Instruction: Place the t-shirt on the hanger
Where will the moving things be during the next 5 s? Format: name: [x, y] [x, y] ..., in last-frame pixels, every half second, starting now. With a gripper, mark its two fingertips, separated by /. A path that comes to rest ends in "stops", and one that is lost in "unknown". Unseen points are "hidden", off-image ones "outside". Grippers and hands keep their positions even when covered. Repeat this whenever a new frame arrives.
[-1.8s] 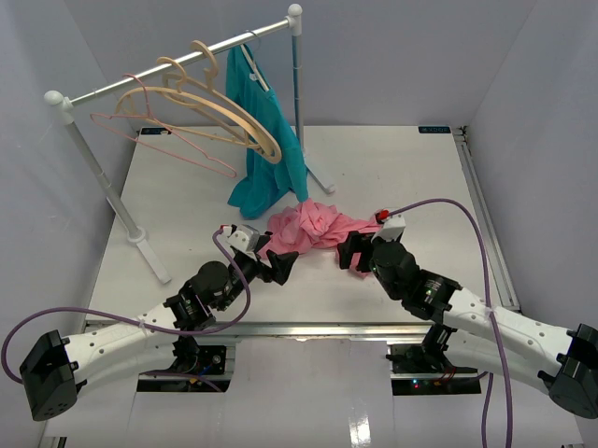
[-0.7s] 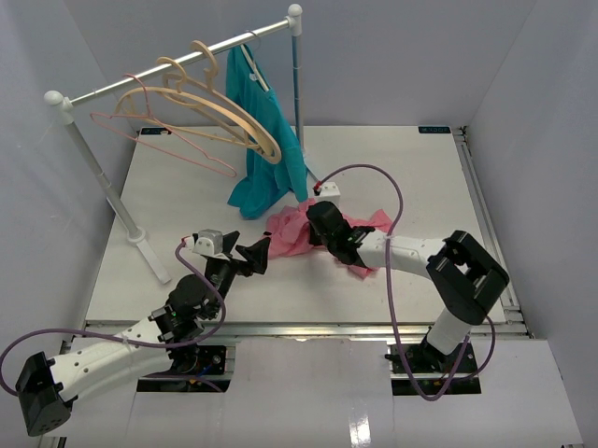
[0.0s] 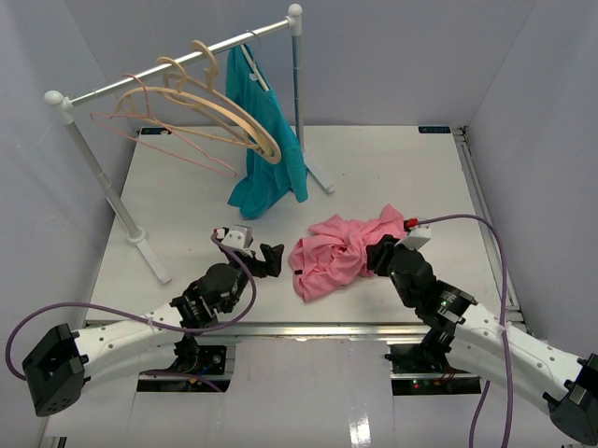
pink t-shirt: [344, 250] [346, 251] [347, 252] [347, 253] [346, 255] [346, 255] [347, 256] [350, 256] [355, 257] stops
robot's left gripper: [253, 237]/[282, 244] [288, 240]/[313, 247] [316, 239]/[316, 239] [348, 251]/[349, 252] [245, 237]/[268, 232] [223, 258]/[243, 252] [224, 262]/[246, 256] [254, 264]/[276, 266] [295, 259]/[314, 264] [312, 249]/[325, 255] [322, 255]/[322, 255]
robot's right gripper: [368, 247]/[381, 248] [348, 238]/[362, 238] [383, 246]/[383, 246] [382, 251]/[394, 255] [331, 217]/[343, 215] [297, 237]/[307, 230] [297, 242]/[306, 235] [321, 229]/[322, 229] [342, 235]/[343, 235] stops

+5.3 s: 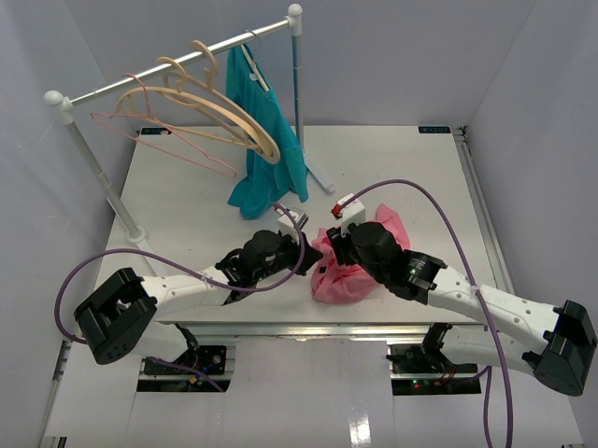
robot's left gripper: [322, 254]/[322, 254] [321, 254]/[321, 254] [318, 256]/[318, 256] [289, 234]/[311, 237] [226, 177]/[253, 163] [188, 167]/[212, 148] [183, 160]/[204, 143] [167, 165]/[188, 149] [176, 167]/[198, 152] [188, 163]/[191, 161] [176, 149]/[176, 149]
robot's right gripper: [332, 241]/[345, 233] [330, 242]/[342, 235] [338, 232]/[339, 232] [345, 235]/[346, 235] [341, 241]/[341, 241] [339, 243]/[339, 243] [337, 244]/[337, 244] stops

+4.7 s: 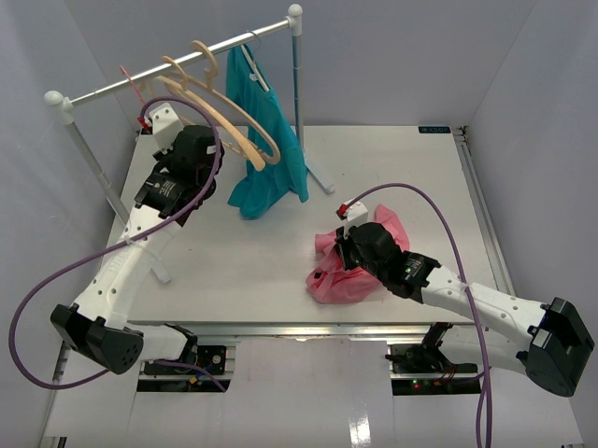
pink t-shirt: [356, 258] [356, 258] [356, 258] [359, 258] [365, 255] [368, 253] [368, 253] [369, 252] stops
pink wire hanger: [159, 129] [167, 147] [168, 179] [215, 225] [247, 251] [269, 256] [280, 254] [287, 251] [292, 244] [308, 229] [325, 229]
beige plastic hanger: [200, 117] [200, 123] [192, 126] [187, 126] [183, 126] [181, 125] [181, 125] [182, 125] [183, 126] stops
robot's left gripper: [185, 159]/[185, 159] [179, 154]/[179, 154] [184, 216]/[184, 216] [222, 264]/[222, 264] [239, 283]/[239, 283] [243, 291]/[243, 291] [252, 295]/[252, 295] [258, 289]/[258, 289] [262, 283]/[262, 283] [277, 260]/[277, 260] [306, 262]/[306, 262]
robot's right gripper: [335, 247]/[336, 246] [335, 247]/[336, 246] [338, 245]/[338, 245] [354, 231]/[354, 231] [371, 210]/[371, 210] [376, 207]/[377, 207] [371, 207]/[371, 207] [371, 204]/[371, 204] [366, 202]/[367, 202] stops

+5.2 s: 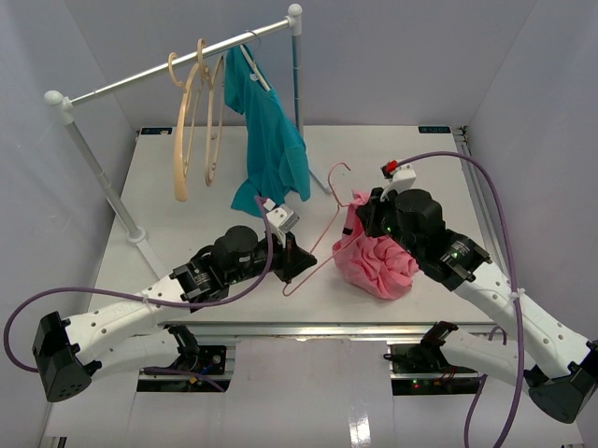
pink t-shirt: [374, 250] [369, 247] [364, 246] [361, 256] [358, 269] [357, 274] [358, 275] [364, 279] [370, 282] stops
pink wire hanger: [333, 230] [329, 231] [321, 238] [318, 252] [316, 264] [318, 268] [318, 271] [324, 270] [332, 261] [337, 251] [340, 247]
robot's left gripper: [315, 259]/[315, 259] [316, 260]/[316, 260] [306, 269]/[306, 269] [300, 285]/[300, 285] [298, 293]/[298, 293] [297, 297]/[297, 297] [295, 298]/[295, 298] [298, 297]/[298, 297] [274, 241]/[286, 253] [257, 264]/[270, 267] [286, 276]/[299, 274]
robot's right gripper: [358, 210]/[358, 210] [333, 219]/[335, 218] [332, 224]/[359, 206] [329, 259]/[336, 223] [332, 265]/[333, 237] [334, 253]/[335, 233] [327, 261]/[326, 248] [330, 266]/[330, 265] [338, 256]/[339, 255] [346, 244]/[347, 242] [348, 241]/[349, 239]

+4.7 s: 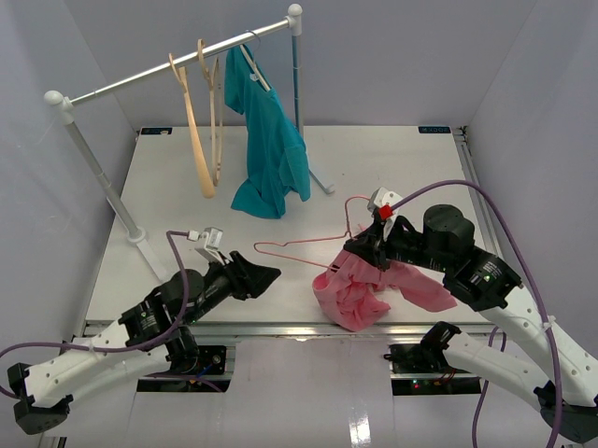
pink t-shirt: [372, 284] [373, 281] [373, 282] [374, 284] [369, 283] [363, 281] [360, 281] [358, 281] [356, 281] [355, 281] [364, 285]
pink wire hanger: [337, 250] [341, 245] [342, 246] [344, 250] [347, 253] [350, 255] [351, 256] [351, 258] [352, 259] [352, 259] [356, 262]
robot's left gripper: [265, 269]/[280, 270] [289, 277]/[302, 274] [306, 279]/[317, 273] [317, 274]/[322, 271] [307, 264]/[307, 264] [285, 254]/[285, 254] [274, 252]/[274, 252] [273, 253]/[273, 253] [272, 253]/[272, 253] [268, 250]/[268, 250] [262, 245]/[262, 245]
robot's right gripper: [344, 244]/[345, 243] [349, 238]/[350, 237] [349, 239]/[350, 238] [351, 244]/[352, 243] [353, 245]/[353, 244] [356, 249]/[357, 247] [357, 250]/[358, 249] [356, 254]/[356, 252] [356, 254]/[356, 252] [357, 255]/[358, 254] [361, 257]/[362, 256]

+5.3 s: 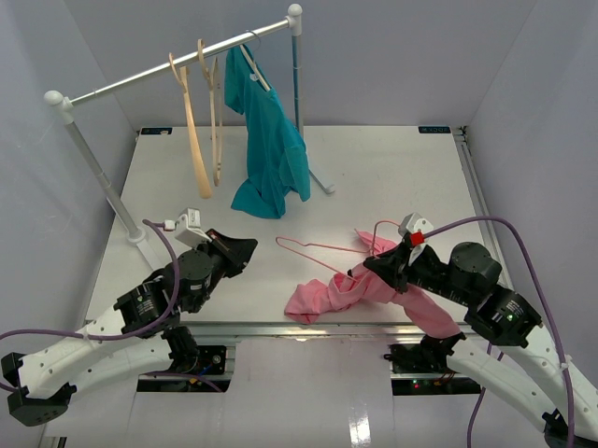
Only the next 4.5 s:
pink t-shirt: [373, 288] [372, 287] [376, 297] [375, 306] [374, 307] [373, 307] [371, 307] [366, 304] [357, 299] [349, 293]
pink wire hanger: [359, 265] [357, 257] [351, 268] [344, 291] [343, 295] [344, 297] [350, 297] [353, 285] [357, 281] [356, 274]
robot's left gripper: [255, 240]/[255, 240] [270, 258]/[276, 257] [295, 268]/[304, 267] [312, 272]/[322, 271] [327, 289]/[334, 288] [331, 300]/[331, 300] [311, 285]/[311, 285] [287, 269]/[287, 269] [269, 250]/[269, 250] [269, 238]/[269, 238]
robot's right gripper: [364, 261]/[365, 260] [363, 252]/[363, 251] [357, 263]/[357, 262] [358, 287]/[357, 285] [356, 292]/[355, 290] [356, 293]/[356, 291] [363, 293]/[363, 291] [365, 276]/[365, 274] [370, 274]/[371, 272] [365, 269]/[366, 268]

